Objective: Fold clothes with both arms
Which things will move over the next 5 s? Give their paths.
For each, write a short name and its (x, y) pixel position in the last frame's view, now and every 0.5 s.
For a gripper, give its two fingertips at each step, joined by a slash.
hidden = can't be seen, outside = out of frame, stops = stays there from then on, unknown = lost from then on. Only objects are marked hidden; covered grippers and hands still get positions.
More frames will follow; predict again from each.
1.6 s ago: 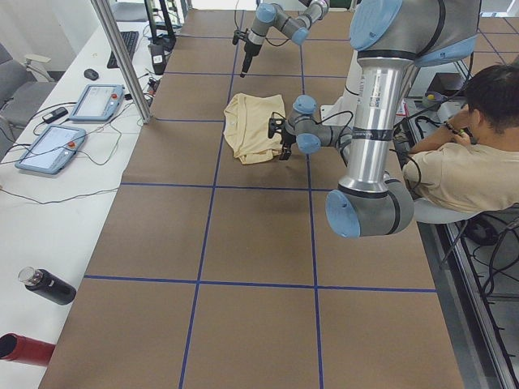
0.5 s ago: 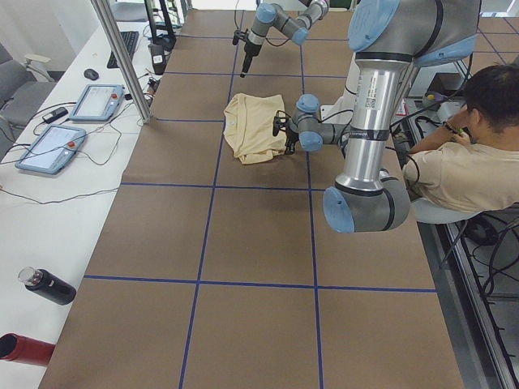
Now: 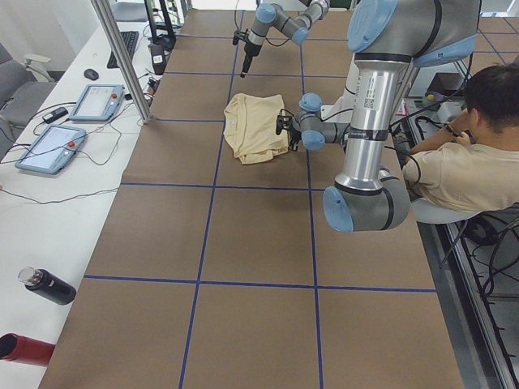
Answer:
pale yellow shirt: (255, 127) (255, 127) (255, 127) (255, 127) (255, 127) (255, 127) (255, 127) (255, 127) (253, 129) (248, 133) (242, 138)
robot's left gripper: (290, 149)/(290, 149) (279, 156)/(279, 156) (245, 166)/(245, 166) (251, 155)/(254, 146) (278, 154)/(280, 138) (287, 155)/(288, 142) (285, 153)/(285, 144) (282, 154)/(282, 145) (283, 150)/(283, 149) (268, 153)/(268, 152) (232, 163)/(232, 163)

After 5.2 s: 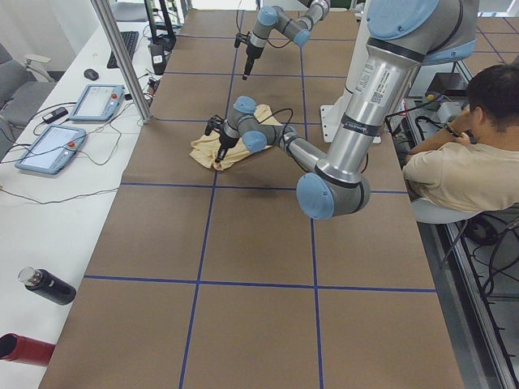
pale yellow shirt: (240, 139) (222, 142) (221, 142) (221, 142) (221, 142) (221, 142) (221, 142) (224, 139) (231, 133) (238, 128) (239, 126)
robot's left gripper: (217, 162)/(217, 161) (183, 143)/(183, 143) (181, 147)/(186, 141) (194, 152)/(204, 139) (198, 152)/(207, 139) (198, 154)/(207, 140) (199, 154)/(208, 141) (200, 154)/(208, 140) stops
robot's right gripper: (244, 80)/(246, 71) (245, 81)/(247, 72) (247, 87)/(250, 78) (242, 106)/(247, 97) (243, 119)/(247, 110) (244, 120)/(246, 114) (245, 118)/(245, 116) (251, 108)/(251, 108) (263, 102)/(263, 102) (266, 106)/(267, 100) (261, 112)/(264, 100)

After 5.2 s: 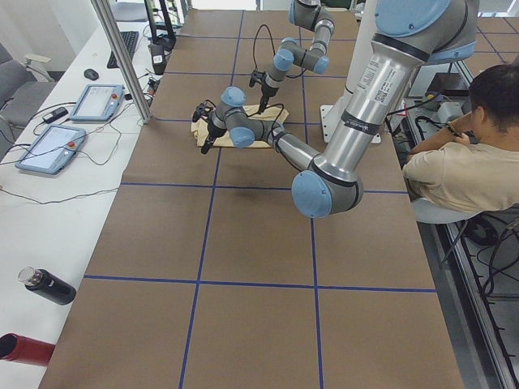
robot's right gripper: (259, 114)/(262, 102) (256, 119)/(260, 105) (258, 118)/(260, 103) (258, 118)/(261, 104) (258, 119)/(260, 105) (258, 119)/(260, 104) (257, 113)/(259, 97) (254, 109)/(256, 94) (252, 103)/(253, 88) (256, 93)/(256, 77) (244, 101)/(245, 86)

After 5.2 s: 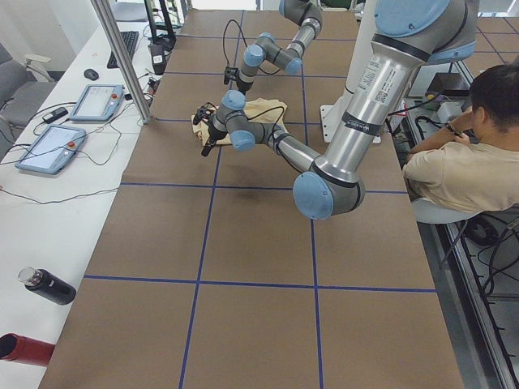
robot's left gripper: (204, 155)/(213, 141) (204, 157)/(213, 143) (204, 158)/(213, 144) (204, 157)/(213, 143) (204, 157)/(213, 143) (204, 156)/(213, 142) (214, 149)/(221, 134) (254, 134)/(255, 118) (278, 136)/(277, 121) (280, 135)/(279, 125) (282, 135)/(282, 126)
robot's right gripper: (238, 107)/(239, 94) (234, 114)/(235, 102) (233, 109)/(233, 108) (234, 105)/(234, 105) (233, 103)/(234, 95) (228, 93)/(229, 81) (239, 76)/(240, 65) (251, 68)/(251, 58) (257, 70)/(257, 62) stops

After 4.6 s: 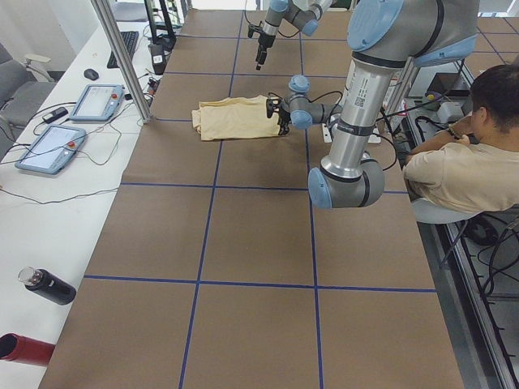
robot's left gripper: (280, 135)/(279, 125) (283, 136)/(282, 126) (283, 134)/(282, 129) (282, 132)/(282, 132) (285, 132)/(285, 132) stops
robot's right gripper: (258, 71)/(257, 63) (258, 71)/(257, 63) (258, 71)/(257, 64) (259, 73)/(259, 65) (268, 85)/(269, 76) (279, 95)/(281, 87) (283, 101)/(286, 95) (282, 105)/(285, 101) (281, 108)/(285, 103) (282, 109)/(285, 104) (282, 110)/(284, 107)

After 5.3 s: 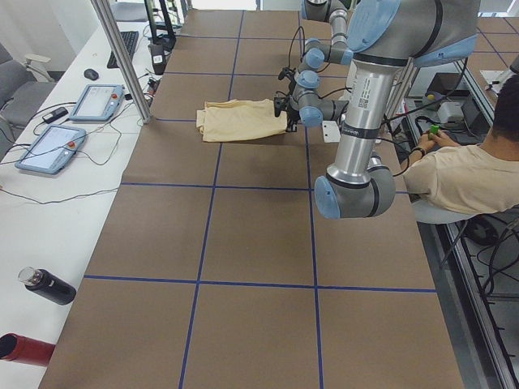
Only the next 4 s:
pale yellow shirt: (242, 120) (244, 120) (262, 117) (281, 114) (277, 117) (272, 120) (268, 122) stops
robot's left gripper: (287, 131)/(287, 131) (288, 130)/(288, 130) (299, 120)/(299, 120) (322, 107)/(322, 107) (308, 117)/(308, 117) (285, 120)/(285, 120) (267, 124)/(267, 124) (260, 128)/(260, 128) (256, 132)/(256, 131)
robot's right gripper: (282, 110)/(284, 108) (283, 105)/(283, 105) (293, 96)/(293, 96) (312, 81)/(312, 81) (294, 88)/(294, 87) (275, 87)/(275, 86) (263, 89)/(264, 89) (253, 95)/(253, 94) (251, 98)/(251, 97)

